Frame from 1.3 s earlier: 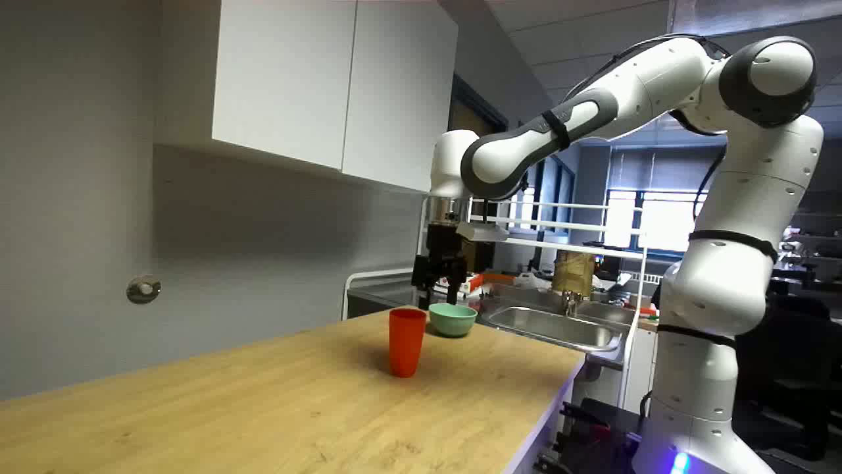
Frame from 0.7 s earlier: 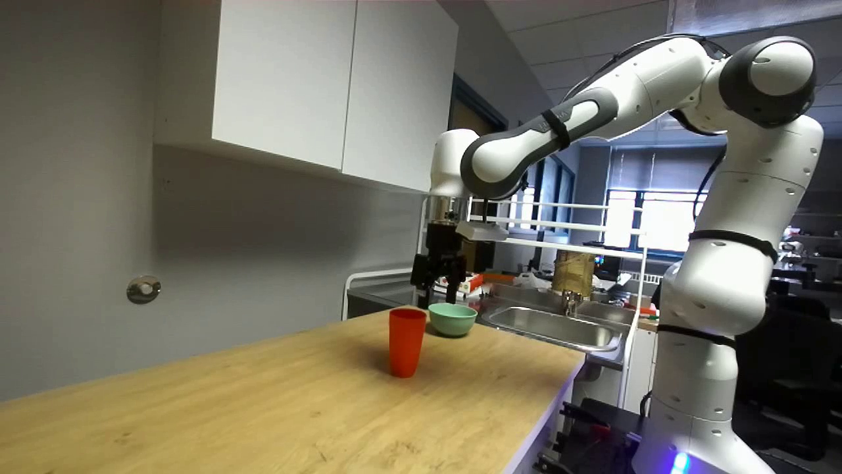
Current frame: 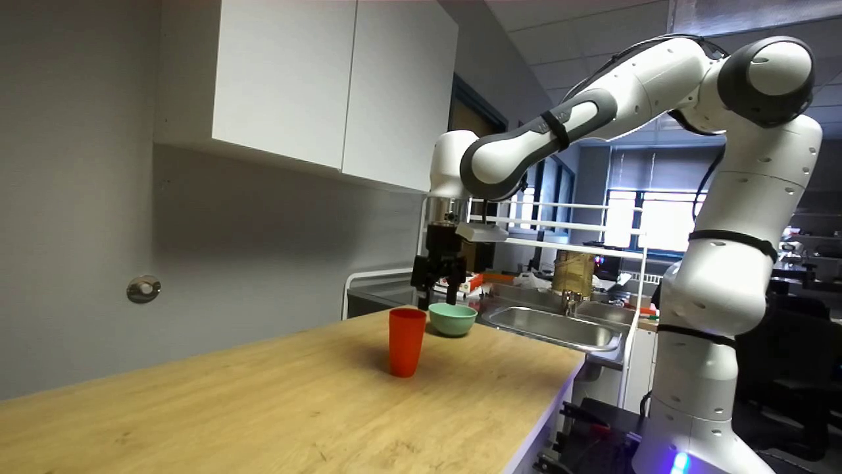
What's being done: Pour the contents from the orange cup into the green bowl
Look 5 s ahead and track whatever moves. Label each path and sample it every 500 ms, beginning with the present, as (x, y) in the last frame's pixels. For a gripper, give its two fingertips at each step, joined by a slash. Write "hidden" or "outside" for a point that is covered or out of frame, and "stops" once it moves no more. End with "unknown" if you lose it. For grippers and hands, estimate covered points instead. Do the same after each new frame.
orange cup: (407, 341) (407, 341) (407, 341) (407, 341) (402, 342) (393, 342) (395, 331) (405, 311) (416, 290) (424, 285) (427, 290)
black robot gripper: (424, 308)/(451, 304) (415, 311)/(442, 307) (396, 310)/(425, 306) (377, 322)/(409, 317) (368, 336)/(398, 329) (373, 337)/(388, 333) (383, 323)/(388, 322) (396, 301)/(401, 301) (410, 280)/(414, 281) (418, 275)/(422, 277) (426, 279)/(429, 281)

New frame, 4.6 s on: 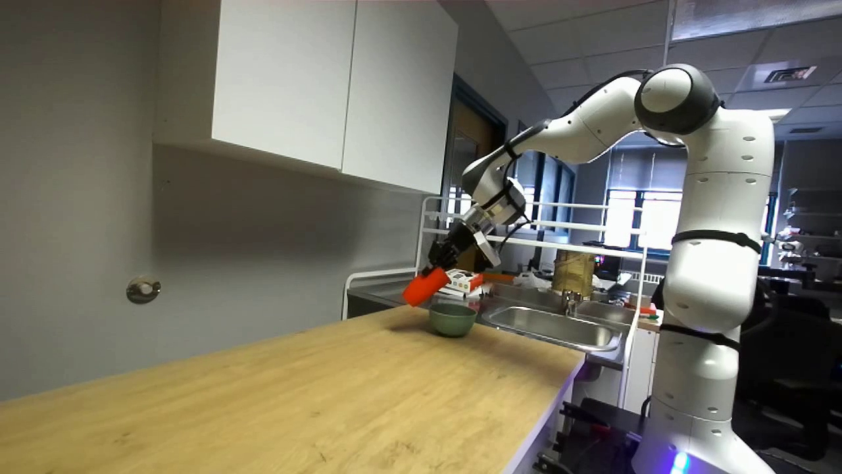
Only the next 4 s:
black robot gripper: (420, 275)/(424, 278) (427, 279)/(430, 282) (426, 278)/(429, 282) (429, 273)/(430, 277) (427, 268)/(428, 271) (427, 263)/(427, 267) stops

